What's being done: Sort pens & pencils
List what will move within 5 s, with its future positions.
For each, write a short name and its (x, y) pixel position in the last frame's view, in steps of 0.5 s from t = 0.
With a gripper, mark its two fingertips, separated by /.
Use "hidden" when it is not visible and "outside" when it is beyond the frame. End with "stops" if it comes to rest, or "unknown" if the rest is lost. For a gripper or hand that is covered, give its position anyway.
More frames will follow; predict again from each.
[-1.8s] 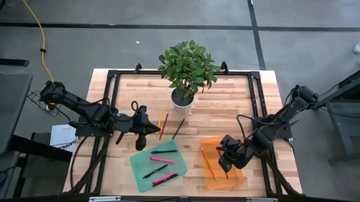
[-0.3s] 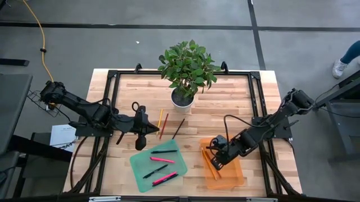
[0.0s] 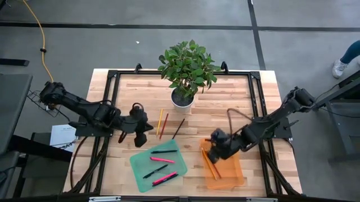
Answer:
robot's left gripper: (154, 128)/(154, 128) (155, 115)/(155, 115) (161, 118)/(161, 118) (161, 117)/(161, 117) (157, 116)/(157, 116) (160, 121)/(160, 121) (158, 124)/(158, 124) (158, 123)/(158, 123) (158, 123)/(161, 124) (158, 125)/(161, 126) (159, 127)/(161, 127)
robot's right gripper: (208, 153)/(211, 151) (209, 109)/(210, 107) (224, 94)/(226, 91) (236, 92)/(237, 88) (237, 96)/(238, 92) (238, 96)/(238, 93) (238, 98)/(238, 94) (238, 99)/(239, 95) (242, 103)/(243, 99) (244, 101)/(244, 97) (245, 101)/(245, 97)

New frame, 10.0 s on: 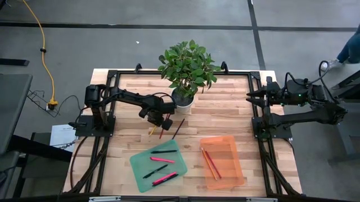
yellow pencil: (156, 123) (157, 123) (158, 122) (158, 122) (162, 122) (173, 123) (184, 125) (196, 132) (204, 139) (206, 138) (210, 143)
robot's left gripper: (156, 125)/(157, 126) (157, 124)/(158, 124) (155, 124)/(156, 124) (153, 124)/(154, 124) (162, 134)/(162, 135) (175, 133)/(175, 134) (183, 129)/(183, 130) (196, 134)/(196, 134) (204, 140)/(205, 140) (207, 139)/(207, 140) (208, 140)/(208, 140)
robot's right gripper: (245, 99)/(245, 95) (245, 99)/(245, 95) (244, 98)/(245, 94) (244, 96)/(245, 92) (244, 86)/(245, 84) (228, 101)/(228, 98) (226, 116)/(224, 115) (219, 128)/(218, 126) (214, 134)/(213, 132) stops

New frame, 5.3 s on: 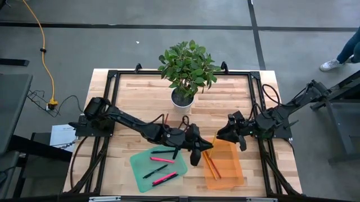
yellow pencil: (213, 146) (213, 144) (214, 142) (215, 140) (215, 140) (215, 140) (213, 142) (219, 146) (221, 154) (222, 159) (216, 159)
robot's left gripper: (213, 146)/(213, 146) (214, 142)/(214, 143) (215, 143)/(215, 143) (215, 143)/(215, 144) (215, 143)/(215, 144) (215, 144)/(215, 144) (207, 141)/(208, 144) (190, 128)/(192, 133) (179, 123)/(181, 128) (171, 124)/(172, 129) (166, 124)/(168, 129)
robot's right gripper: (216, 137)/(215, 134) (218, 140)/(217, 137) (217, 138)/(216, 135) (216, 137)/(215, 134) (216, 139)/(215, 136) (215, 137)/(215, 136) (215, 136)/(215, 136) (218, 138)/(218, 138) (224, 148)/(224, 148) (220, 153)/(220, 153) (221, 154)/(221, 154)

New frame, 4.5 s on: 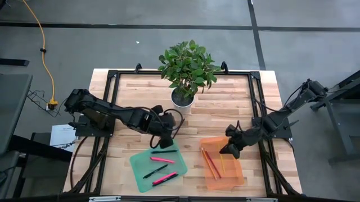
yellow pencil: (222, 159) (216, 159) (212, 159) stops
robot's left gripper: (171, 124)/(172, 129) (166, 124)/(168, 129) (166, 124)/(167, 130) (156, 120)/(157, 125) (147, 108)/(149, 112) (153, 118)/(155, 121) (153, 116)/(156, 118) (158, 117)/(162, 120) (161, 119)/(164, 122) (160, 121)/(164, 123) (160, 126)/(164, 128)
robot's right gripper: (220, 153)/(220, 153) (221, 154)/(221, 154) (220, 155)/(221, 153) (215, 123)/(215, 121) (228, 109)/(228, 107) (233, 105)/(233, 103) (232, 102)/(233, 100) (231, 104)/(232, 102) (231, 106)/(231, 104) stops

